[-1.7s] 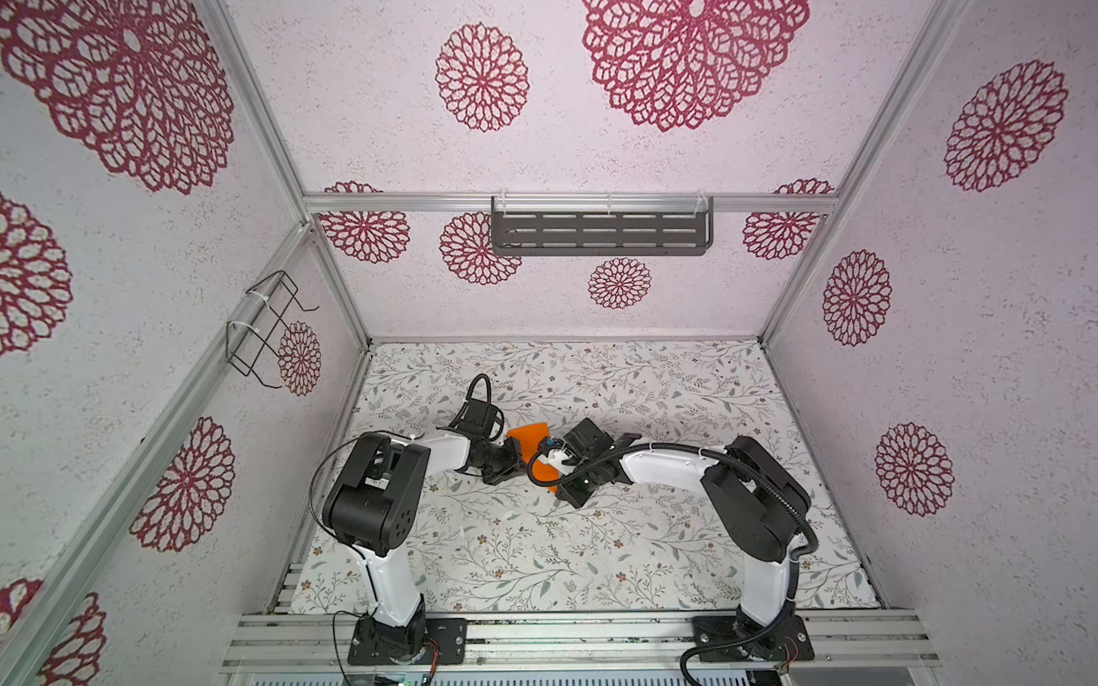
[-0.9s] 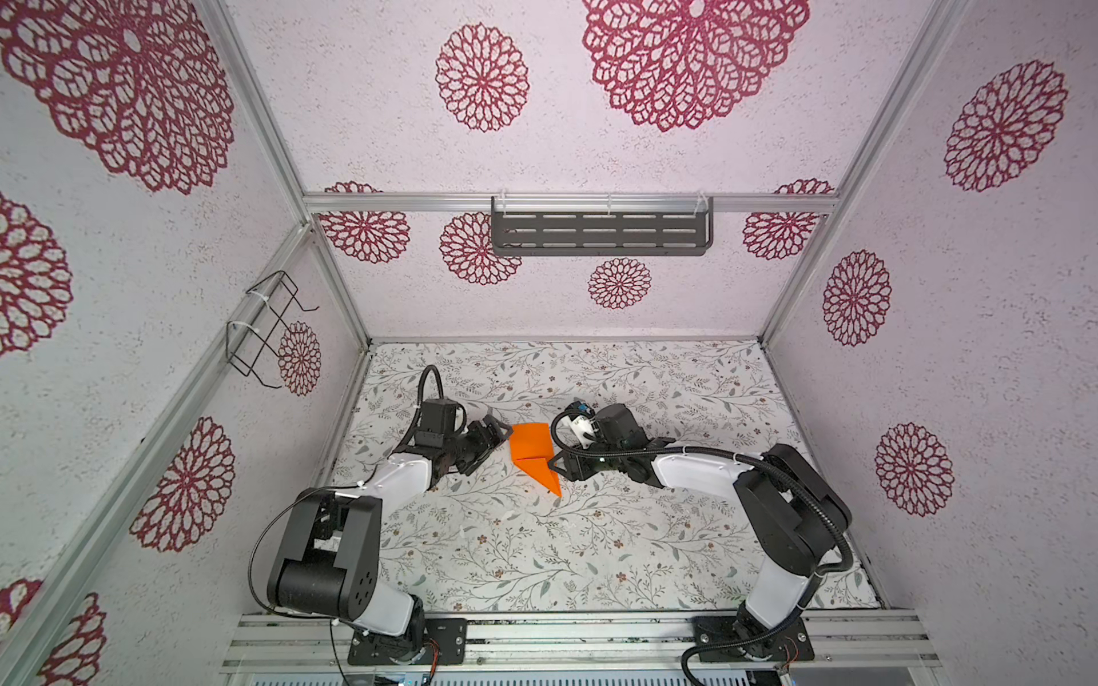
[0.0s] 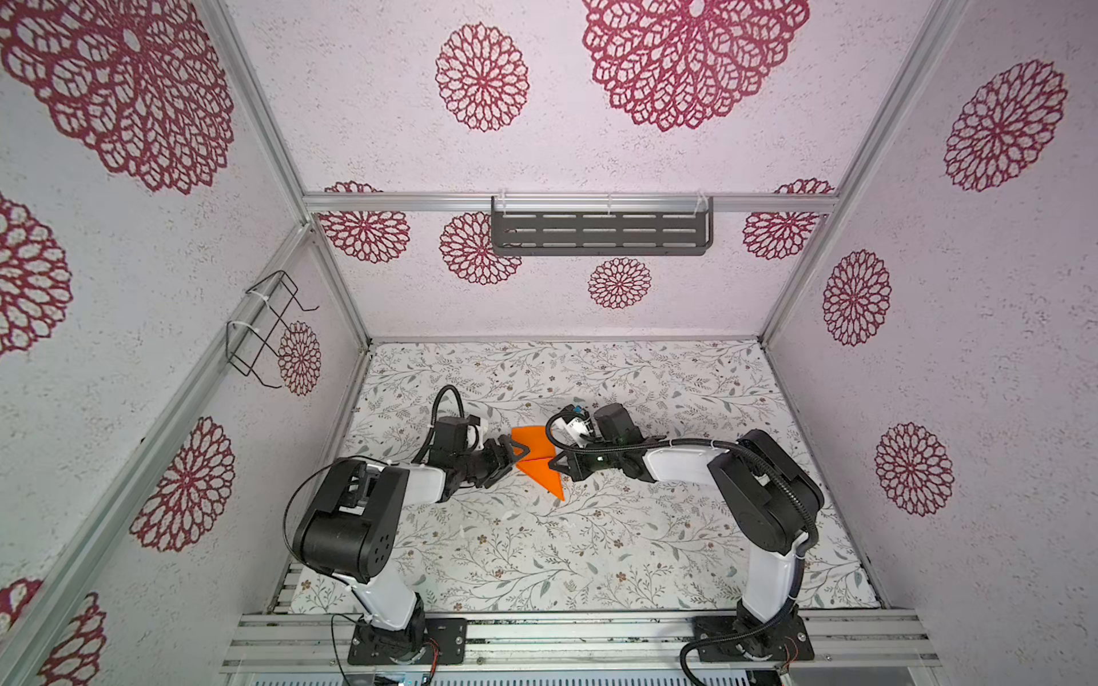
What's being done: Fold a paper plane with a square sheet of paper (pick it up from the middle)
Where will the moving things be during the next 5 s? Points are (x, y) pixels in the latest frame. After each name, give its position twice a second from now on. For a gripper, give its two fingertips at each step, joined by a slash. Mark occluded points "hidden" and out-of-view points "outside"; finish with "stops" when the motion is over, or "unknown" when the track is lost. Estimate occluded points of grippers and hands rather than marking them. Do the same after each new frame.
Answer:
robot's left gripper: (512, 467)/(529, 451) (527, 466)/(538, 455) (532, 463)/(540, 455) (537, 458)/(540, 455) (534, 456)/(535, 455) (528, 445)/(529, 444) (526, 453)/(528, 451) stops
robot's right gripper: (549, 465)/(550, 464) (551, 463)/(552, 462) (555, 462)/(560, 460) (556, 461)/(563, 459) (568, 455)/(585, 448) (541, 467)/(553, 452) (541, 473)/(547, 463) (535, 472)/(541, 463) (538, 476)/(546, 464) (534, 473)/(540, 463) (532, 475)/(537, 467)

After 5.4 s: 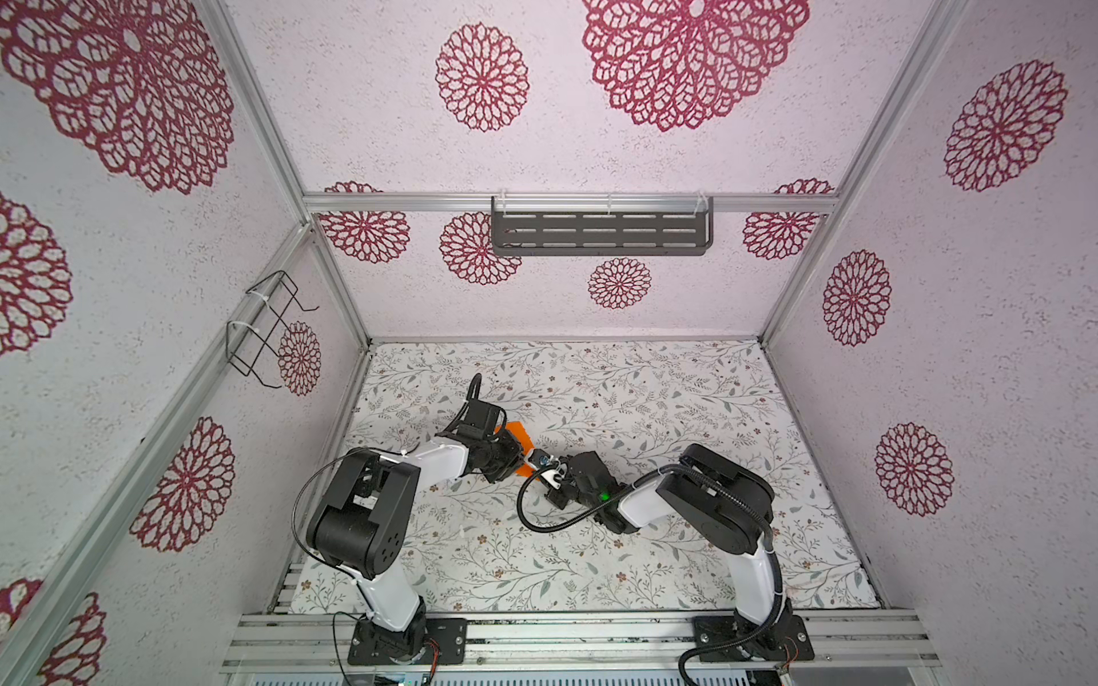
robot's left gripper: (523, 462)/(526, 458) (489, 448)/(501, 430) (488, 475)/(497, 462) (497, 465)/(505, 454) stops

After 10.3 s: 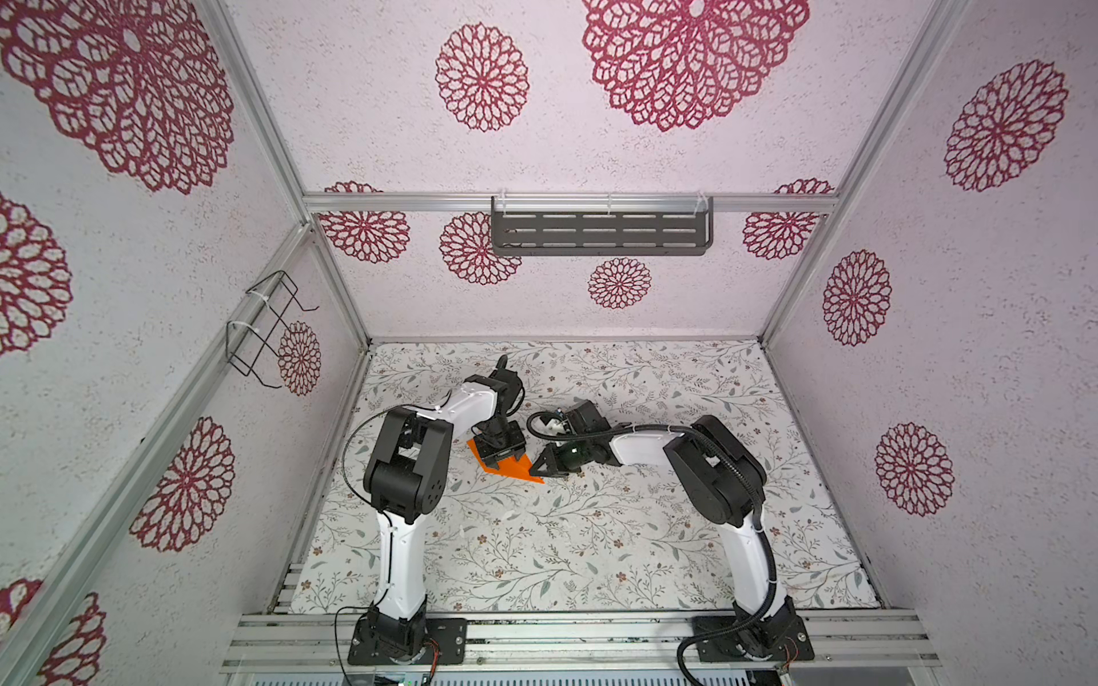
robot's left gripper: (496, 470)/(515, 463) (492, 453)/(508, 443) (511, 449)/(516, 446) stops

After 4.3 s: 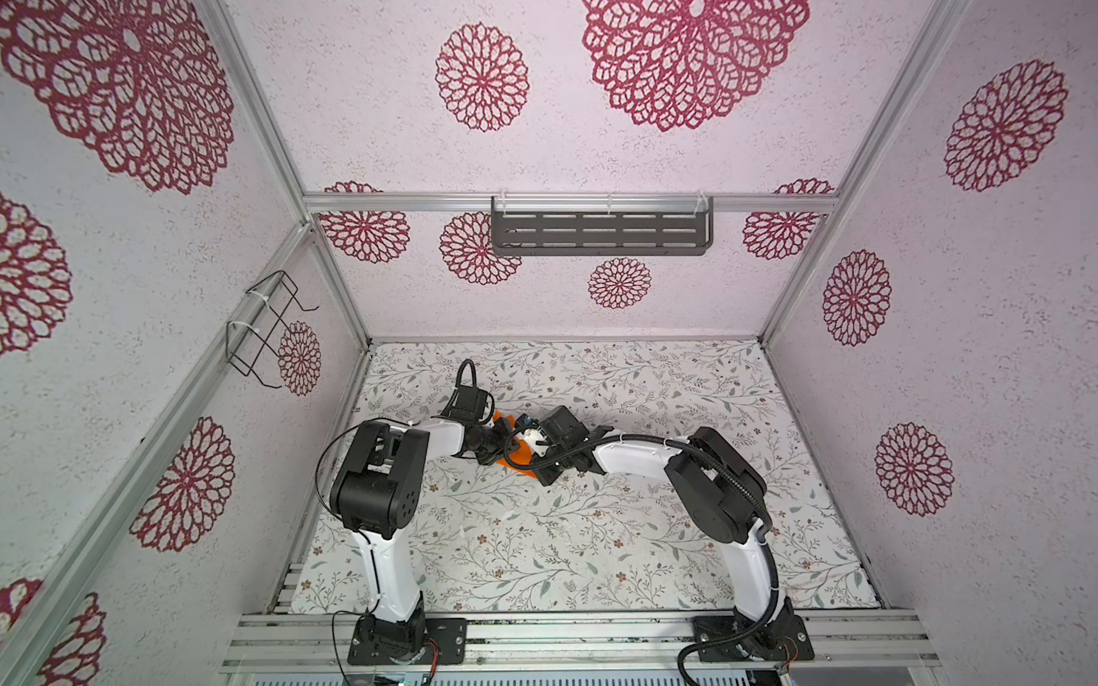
robot's left gripper: (516, 450)/(516, 450) (516, 450)/(516, 450) (516, 451)/(516, 451) (515, 451)/(516, 451) (516, 451)/(517, 451) (523, 457)/(523, 457) (522, 460)/(523, 459) (512, 461)/(514, 459) (492, 463)/(496, 459) (488, 448)/(493, 443) (496, 453)/(499, 450)
robot's right gripper: (531, 469)/(531, 468) (533, 473)/(534, 472) (528, 472)/(529, 471) (532, 475)/(532, 475) (552, 486)/(553, 486) (537, 461)/(539, 460) (531, 468)/(532, 467) stops

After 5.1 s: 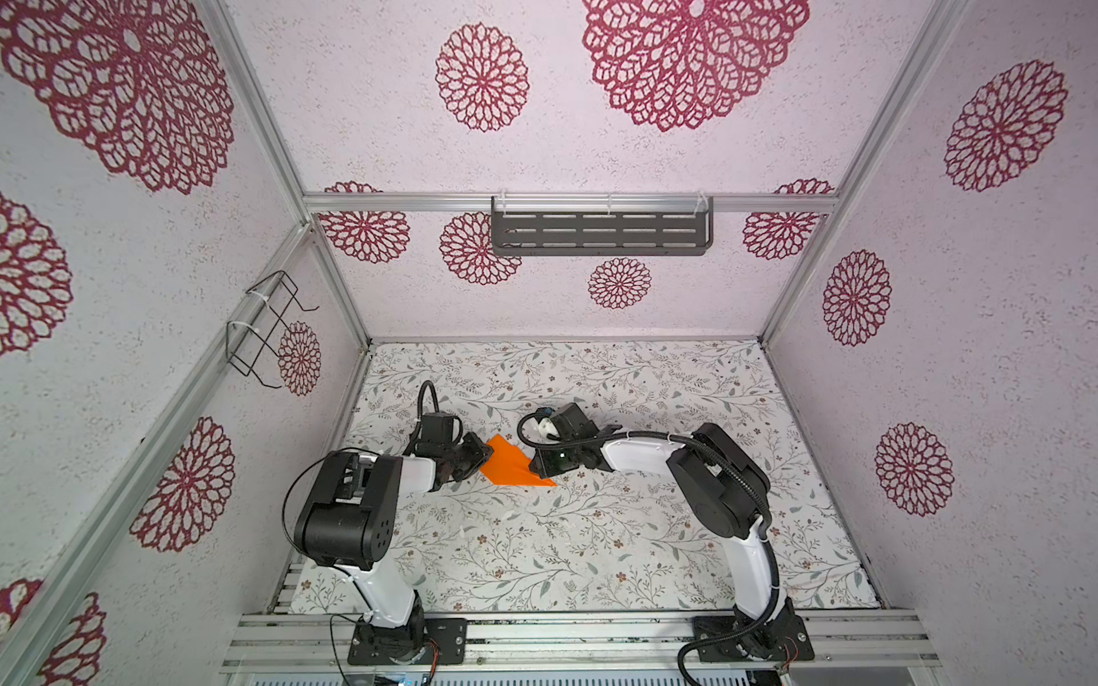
robot's left gripper: (490, 453)/(493, 450) (469, 453)/(472, 450) (511, 449)/(514, 448) (511, 467)/(513, 465) (485, 455)/(487, 453) (460, 441)/(467, 434) (479, 465)/(495, 445) (495, 468)/(508, 451) (505, 464)/(514, 452) (510, 454)/(515, 447) (508, 447)/(509, 446)
robot's right gripper: (531, 468)/(533, 467) (531, 467)/(533, 467) (531, 468)/(533, 467) (531, 467)/(533, 467) (531, 468)/(533, 467) (528, 466)/(534, 465) (528, 445)/(539, 441) (529, 451)/(539, 447) (532, 456)/(541, 453) (534, 455)/(540, 453) (566, 429)/(582, 428)

